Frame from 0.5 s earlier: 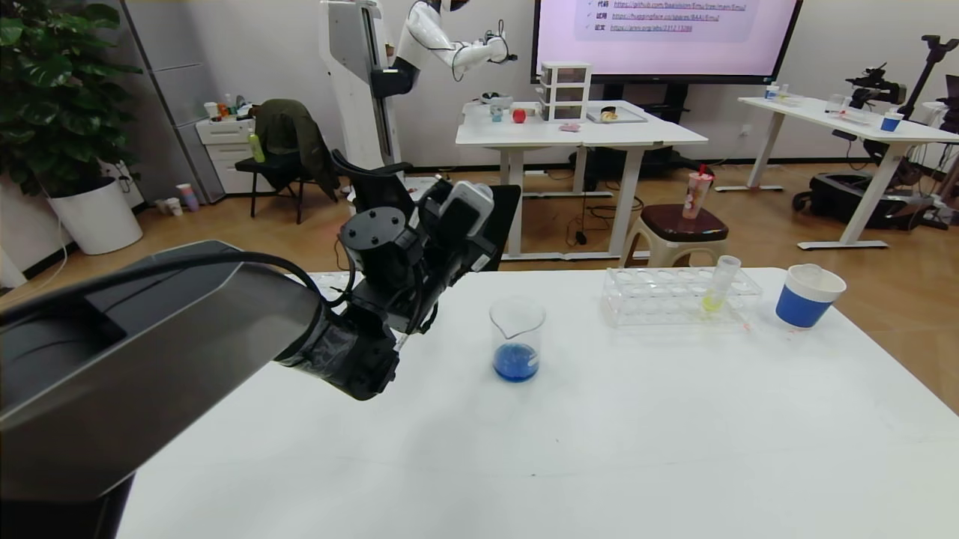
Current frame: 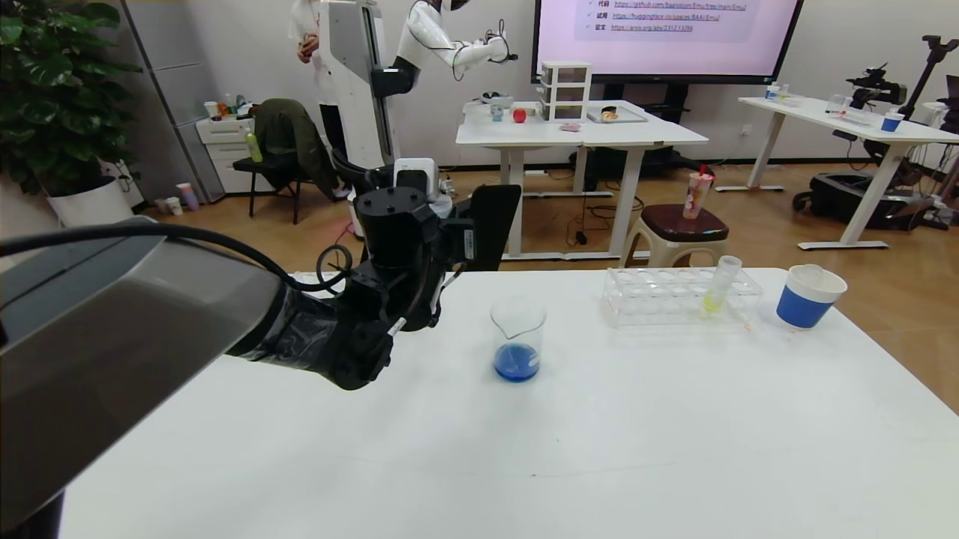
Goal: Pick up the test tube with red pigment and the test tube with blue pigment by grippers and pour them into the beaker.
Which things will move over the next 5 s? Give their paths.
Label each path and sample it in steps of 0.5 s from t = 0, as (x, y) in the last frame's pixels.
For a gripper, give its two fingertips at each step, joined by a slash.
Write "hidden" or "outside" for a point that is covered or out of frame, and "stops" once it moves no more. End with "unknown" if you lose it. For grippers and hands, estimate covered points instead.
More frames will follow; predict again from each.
clear test tube with blue residue: (450, 237) (392, 231) (324, 226) (215, 226) (204, 239) (220, 278) (224, 294) (228, 305) hidden hidden (228, 305)
robot's left gripper: (440, 208)/(458, 208) (435, 218)/(454, 219) (319, 202)/(338, 202) (198, 204)/(219, 202) (188, 216)/(207, 214) (207, 259)/(224, 257) (196, 269)/(234, 265) (181, 254)/(248, 248) (253, 210)/(319, 210) (258, 164)/(331, 168) (110, 97)/(223, 107)

